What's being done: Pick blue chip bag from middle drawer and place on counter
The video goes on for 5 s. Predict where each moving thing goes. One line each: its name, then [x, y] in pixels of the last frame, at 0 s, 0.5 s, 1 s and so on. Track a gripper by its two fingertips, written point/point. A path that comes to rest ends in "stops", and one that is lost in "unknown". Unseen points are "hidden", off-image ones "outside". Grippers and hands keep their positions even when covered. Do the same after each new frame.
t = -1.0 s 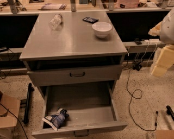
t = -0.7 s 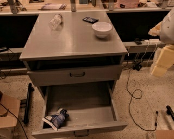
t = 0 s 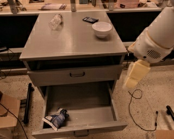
robot gripper: [127, 90]/[125, 83] [109, 95]/[108, 88] [103, 94]/[101, 88] [90, 98]/[89, 93] [77, 102]/[77, 97] [68, 105]/[67, 101] [66, 107]/[65, 103] [59, 111]/[58, 108] [54, 115]/[53, 112] [52, 120]/[52, 117] [52, 123]/[51, 119]

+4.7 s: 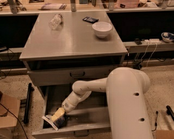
blue chip bag: [56, 119] [54, 119] [54, 116] [55, 113] [55, 109] [52, 107] [64, 92] [80, 70] [88, 49] [79, 41] [71, 34]
robot gripper: [53, 121]/[52, 118] [52, 123]/[51, 120] [53, 121]/[52, 118] [55, 117]/[55, 114] [57, 113]/[57, 110] [54, 113]/[55, 109] [67, 99]/[69, 95] [84, 77]/[86, 73] [92, 53]/[94, 50] [82, 43]/[84, 40] [75, 37]/[77, 33]

